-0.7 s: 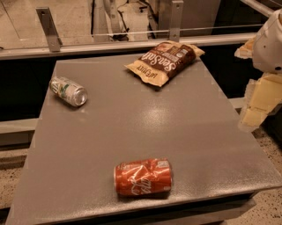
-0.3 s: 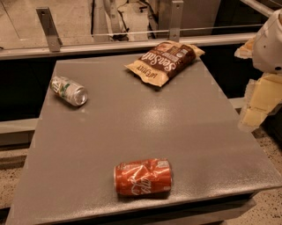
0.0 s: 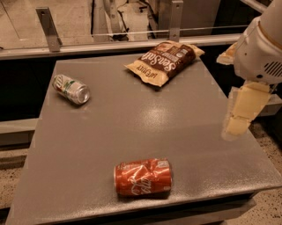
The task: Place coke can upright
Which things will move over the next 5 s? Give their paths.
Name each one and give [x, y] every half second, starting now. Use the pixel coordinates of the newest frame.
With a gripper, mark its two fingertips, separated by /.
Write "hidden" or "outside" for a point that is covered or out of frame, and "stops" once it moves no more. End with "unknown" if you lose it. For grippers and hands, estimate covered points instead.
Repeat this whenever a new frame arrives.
red coke can: [143, 177] [143, 177] [143, 177] [143, 177] [143, 177] [145, 174] [146, 170] [146, 160] [145, 134] [144, 115] [139, 117]
robot gripper: [229, 137]/[220, 60] [190, 167]/[182, 78] [150, 195]/[147, 102] [120, 217]/[122, 127] [110, 223]/[115, 145] [116, 210]/[121, 148] [122, 195]/[126, 150] [124, 176]/[128, 144] [121, 146]/[129, 115] [120, 122]/[130, 93] [119, 121]/[125, 95]

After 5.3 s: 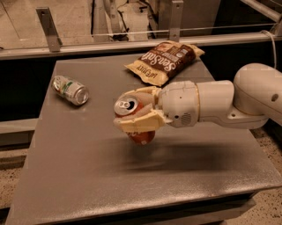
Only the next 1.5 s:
red coke can: [135, 120] [134, 128] [133, 136] [133, 137]
robot gripper: [117, 123]/[121, 98] [118, 131]/[121, 106] [119, 138]/[122, 112] [127, 156]/[130, 105]

